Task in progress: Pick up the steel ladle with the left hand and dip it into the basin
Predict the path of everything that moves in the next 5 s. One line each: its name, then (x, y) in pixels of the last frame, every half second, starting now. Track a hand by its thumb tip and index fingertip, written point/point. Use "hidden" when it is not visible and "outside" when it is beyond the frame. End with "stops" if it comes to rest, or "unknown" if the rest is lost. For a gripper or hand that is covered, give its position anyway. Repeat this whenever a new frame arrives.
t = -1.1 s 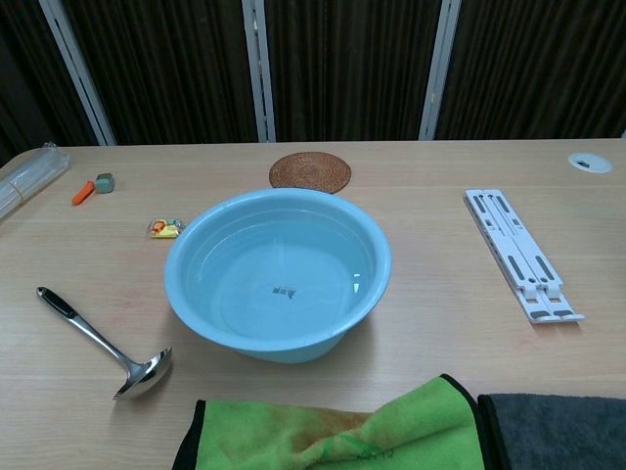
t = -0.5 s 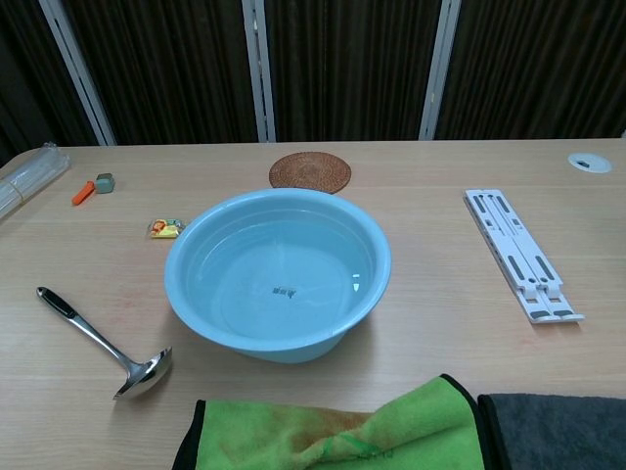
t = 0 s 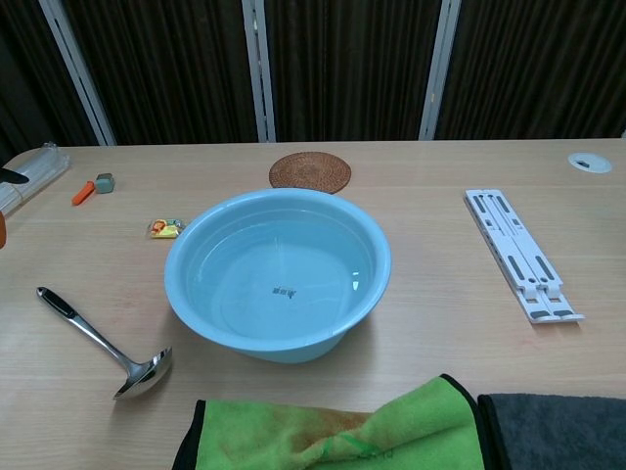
steel ladle with black handle: (110, 348) (110, 348) (110, 348) (110, 348) (109, 348) (108, 350) (102, 354) (94, 351) (83, 350) (74, 342) (92, 330)
five-fingered robot hand: (0, 266)/(1, 248) (27, 298)/(42, 283) (77, 324)/(97, 305) (90, 334)/(107, 318) (81, 341)/(99, 325) (73, 341)/(89, 326) (76, 342)/(83, 333) (61, 335)/(67, 328) (36, 325)/(43, 317) (20, 314)/(27, 305) (32, 297)/(40, 288)

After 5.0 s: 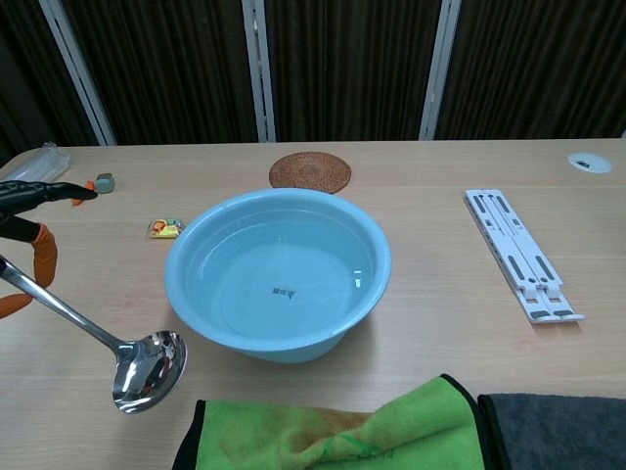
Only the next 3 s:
steel ladle with black handle: (92, 330) (106, 257) (152, 217) (204, 225) (254, 227) (278, 242) (285, 259)
five-fingered robot hand: (32, 297)/(40, 288) (53, 231)/(60, 223) (109, 200)/(113, 193) (165, 210)/(169, 203) (216, 208)/(219, 202) (239, 219)/(243, 213) (245, 233)/(248, 226)

